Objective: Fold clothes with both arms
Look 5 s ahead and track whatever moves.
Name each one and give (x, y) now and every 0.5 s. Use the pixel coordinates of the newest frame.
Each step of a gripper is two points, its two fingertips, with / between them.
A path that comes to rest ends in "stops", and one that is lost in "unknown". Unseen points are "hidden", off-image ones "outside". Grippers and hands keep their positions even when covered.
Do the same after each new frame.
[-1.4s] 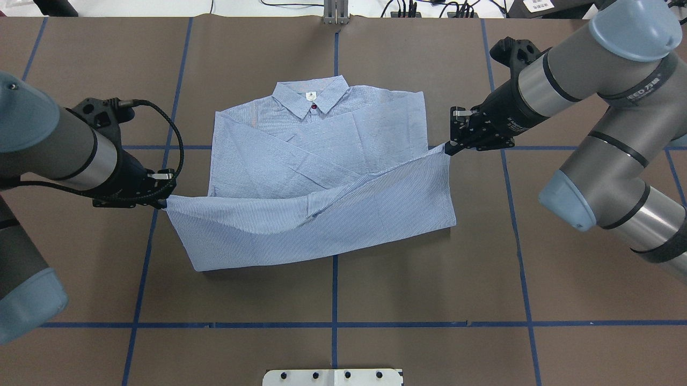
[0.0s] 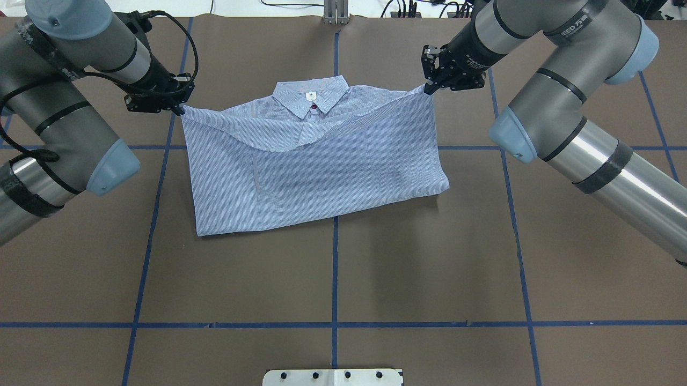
robot's left gripper: (181, 112)/(181, 112) (182, 108)/(182, 107) (188, 108)/(189, 108) (193, 114)/(193, 114) (191, 116)/(191, 116) (192, 115)/(194, 115) (175, 116)/(208, 104) (173, 108)/(211, 94) stops
robot's right gripper: (427, 91)/(427, 91) (429, 85)/(429, 86) (433, 88)/(434, 88) (435, 88)/(436, 88) (432, 84)/(432, 84) (430, 82)/(431, 83) (419, 76)/(448, 88) (417, 113)/(451, 125) (428, 160)/(463, 171) (424, 179)/(459, 189) (426, 184)/(448, 190)

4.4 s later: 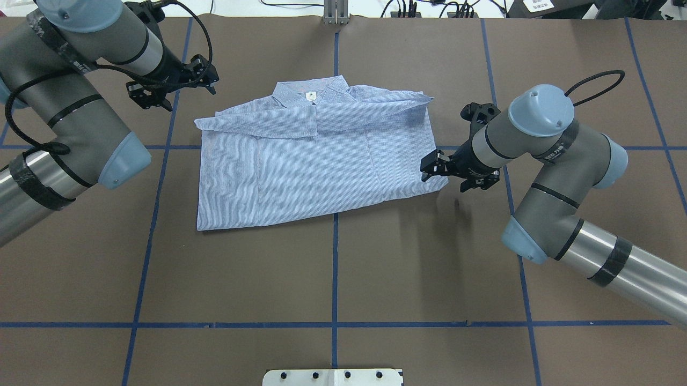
light blue striped shirt: (318, 157) (318, 157) (319, 157) (343, 177) (385, 228) (421, 273) (423, 279) stops
robot's left gripper: (173, 107)/(212, 92) (172, 106)/(211, 91) (167, 102)/(207, 87) (165, 99)/(205, 83) (167, 101)/(208, 84) (173, 109)/(214, 93) (201, 152)/(241, 134) (251, 230)/(289, 208) (272, 263)/(306, 239) (264, 264)/(296, 242) (262, 270)/(292, 249)
robot's right gripper: (425, 178)/(460, 187) (425, 183)/(451, 190) (436, 192)/(436, 192) (467, 224)/(467, 224) (511, 326)/(511, 326) outside (490, 373)/(510, 382) (449, 243)/(489, 269) (435, 187)/(472, 216) (432, 180)/(469, 209) (432, 180)/(469, 209)

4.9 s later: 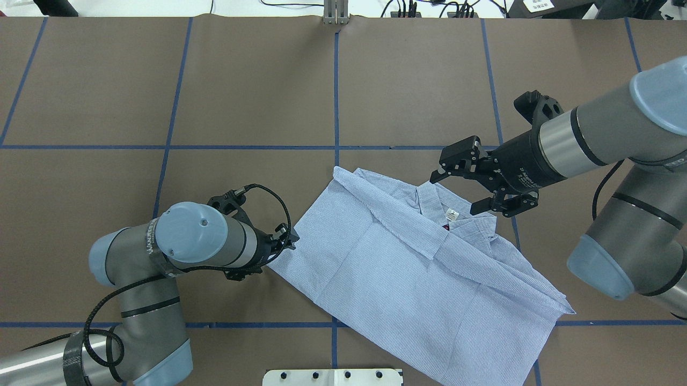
light blue striped shirt: (423, 279) (423, 279) (423, 279) (424, 278) (411, 264) (389, 240) (372, 221) (368, 213) (365, 206) stops
robot's left gripper: (261, 267)/(292, 246) (265, 273)/(293, 254) (274, 269)/(288, 260) (279, 266)/(284, 262) (273, 233)/(273, 233) (267, 159)/(267, 159) (283, 107)/(283, 107) (292, 89)/(292, 88) (293, 85)/(295, 83) (295, 81)/(299, 77) (271, 88)/(297, 71)
robot's right gripper: (432, 180)/(469, 209) (432, 180)/(469, 209) (433, 179)/(470, 208) (434, 179)/(471, 208) (440, 166)/(477, 194) (444, 149)/(481, 173) (444, 142)/(480, 166) (441, 139)/(477, 162) (438, 140)/(474, 162) (432, 143)/(469, 165) (406, 166)/(446, 176)

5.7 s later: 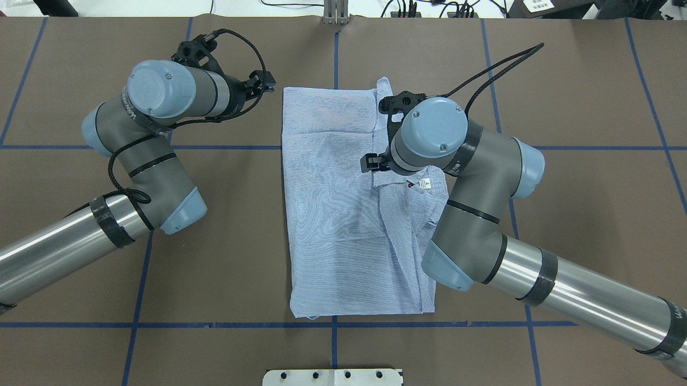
robot's left gripper: (240, 109)/(270, 89) (235, 112)/(265, 92) (231, 114)/(261, 95) (232, 115)/(262, 95) (233, 114)/(263, 94) (236, 113)/(266, 93) (238, 113)/(268, 92) (239, 115)/(269, 94) (240, 118)/(270, 98) stops
robot's right gripper: (375, 169)/(414, 165) (371, 176)/(409, 168) (370, 185)/(406, 175) (376, 189)/(413, 178) (386, 185)/(422, 173) (408, 177)/(444, 164) (427, 178)/(464, 163) (437, 178)/(474, 161) (396, 197)/(432, 177) (386, 219)/(420, 197) (390, 220)/(423, 199)

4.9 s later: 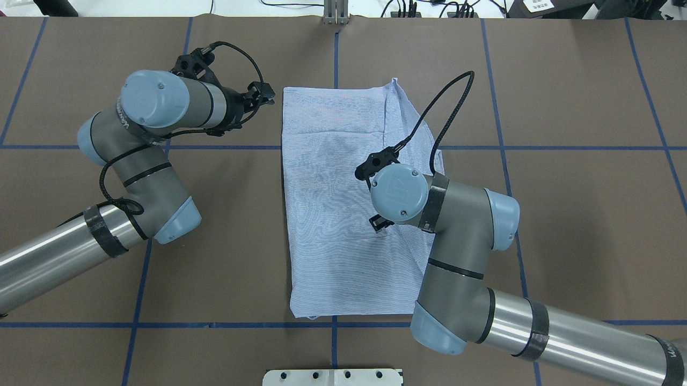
robot's left gripper: (241, 123)/(271, 101) (241, 123)/(271, 102) (242, 123)/(272, 101) (247, 123)/(276, 101) (252, 126)/(282, 104) (257, 126)/(287, 103) (253, 172)/(284, 148) (279, 253)/(310, 229) (284, 300)/(316, 277) (289, 305)/(316, 285) (306, 295)/(307, 295)
robot's right gripper: (389, 221)/(422, 199) (394, 220)/(426, 199) (400, 215)/(433, 194) (420, 199)/(452, 177) (447, 188)/(478, 165) (447, 180)/(480, 157) (435, 190)/(472, 170) (430, 202)/(472, 189) (426, 204)/(469, 192) stops

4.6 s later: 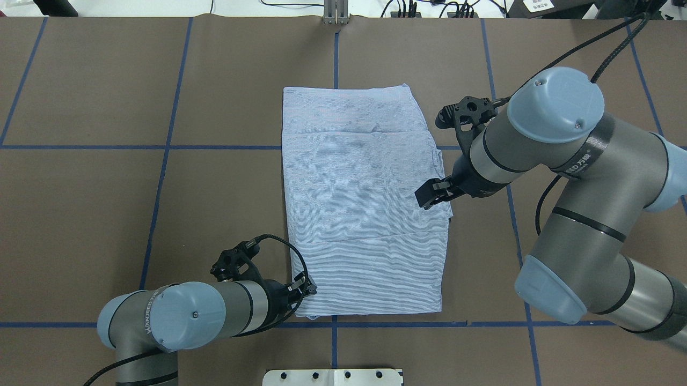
robot's left gripper: (291, 304)/(315, 286) (307, 295)/(307, 295) (306, 296)/(306, 296) (303, 297)/(304, 296) (304, 297)/(304, 297) (303, 301)/(304, 300) (307, 301)/(308, 301) stops
robot's right gripper: (426, 205)/(469, 193) (423, 209)/(466, 200) (404, 228)/(450, 231) (391, 250)/(436, 261) (388, 276)/(431, 291) (393, 289)/(434, 308) (401, 293)/(441, 311) (399, 303)/(440, 321) (400, 307)/(441, 324) (401, 307)/(440, 324) (404, 309)/(432, 322)

